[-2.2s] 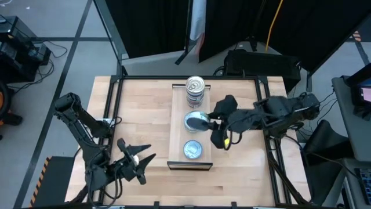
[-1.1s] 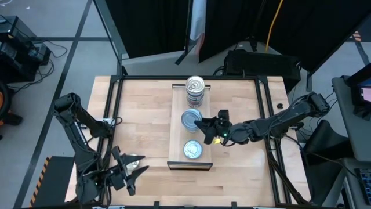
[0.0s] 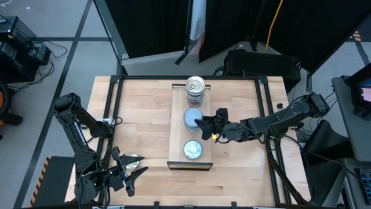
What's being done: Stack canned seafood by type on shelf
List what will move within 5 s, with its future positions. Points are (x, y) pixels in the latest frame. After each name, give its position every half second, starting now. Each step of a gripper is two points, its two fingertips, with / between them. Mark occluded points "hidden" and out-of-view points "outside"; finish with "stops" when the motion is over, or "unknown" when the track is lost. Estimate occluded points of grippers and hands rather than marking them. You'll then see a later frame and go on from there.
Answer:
robot's left gripper: (145, 159)/(148, 168) (145, 159)/(148, 168) (145, 159)/(148, 168) (145, 159)/(148, 168) (145, 158)/(148, 168) (145, 158)/(148, 168) (139, 169)/(141, 179) (141, 180)/(139, 192) (145, 175)/(146, 184) (130, 170)/(131, 174) (123, 165)/(123, 165)
robot's right gripper: (195, 120)/(199, 117) (194, 121)/(201, 115) (193, 124)/(201, 116) (194, 127)/(201, 118) (195, 129)/(202, 118) (196, 131)/(203, 121) (211, 159)/(216, 146) (216, 180)/(220, 164) (218, 182)/(221, 166) (218, 179)/(220, 162) (218, 175)/(221, 159)

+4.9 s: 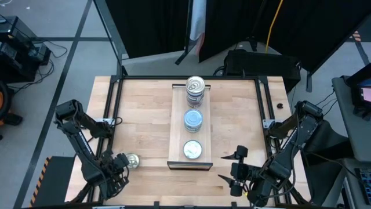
robot's left gripper: (123, 166)/(123, 166) (124, 165)/(124, 165) (124, 165)/(124, 165) (123, 170)/(123, 170) (122, 166)/(123, 169) (128, 153)/(128, 165) (131, 153)/(128, 166) (132, 153)/(130, 162) (135, 154)/(134, 164) (138, 155)/(136, 166) (140, 156)/(138, 163)

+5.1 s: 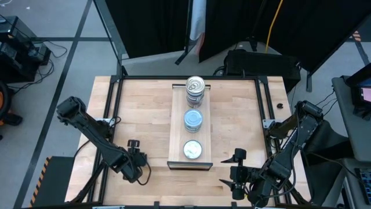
blue-labelled can with gold lid: (138, 163) (137, 129) (123, 52) (134, 21) (173, 35) (195, 72) (195, 80) stops
robot's left gripper: (139, 155)/(138, 163) (151, 146)/(151, 156) (105, 34)/(112, 43) (115, 12)/(119, 20) (188, 40)/(188, 46) (194, 71)/(195, 74) (192, 78)/(194, 79) stops
robot's right gripper: (219, 179)/(221, 162) (219, 178)/(220, 161) (218, 175)/(219, 158) (213, 162)/(215, 146) (216, 165)/(219, 149) (219, 170)/(220, 153) stops

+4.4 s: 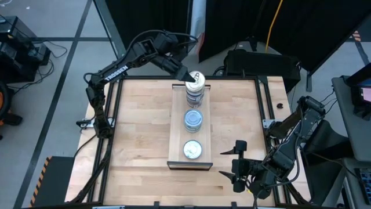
robot's left gripper: (191, 80)/(194, 82) (192, 79)/(195, 81) (191, 76)/(195, 79) (189, 77)/(193, 80) (190, 75)/(194, 79) (190, 74)/(194, 80) (170, 62)/(172, 72) (164, 91)/(164, 92) (174, 117)/(174, 117) (155, 119)/(155, 119) (152, 118)/(152, 118)
robot's right gripper: (219, 171)/(220, 154) (219, 171)/(220, 154) (220, 172)/(220, 155) (220, 172)/(221, 155) (220, 172)/(221, 155) (220, 172)/(221, 155) (218, 167)/(220, 150) (236, 144)/(236, 133) (235, 139)/(235, 139) (228, 129)/(228, 129) (220, 130)/(220, 130)

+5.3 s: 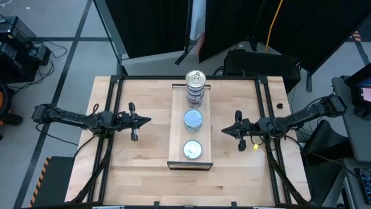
robot's left gripper: (151, 119)/(151, 120) (148, 118)/(148, 118) (144, 115)/(144, 115) (144, 116)/(144, 116) (145, 117)/(145, 117) (146, 115)/(146, 116) (146, 118)/(146, 118) stops
robot's right gripper: (221, 131)/(221, 131) (223, 134)/(223, 134) (229, 129)/(229, 129) (233, 128)/(233, 128) stops

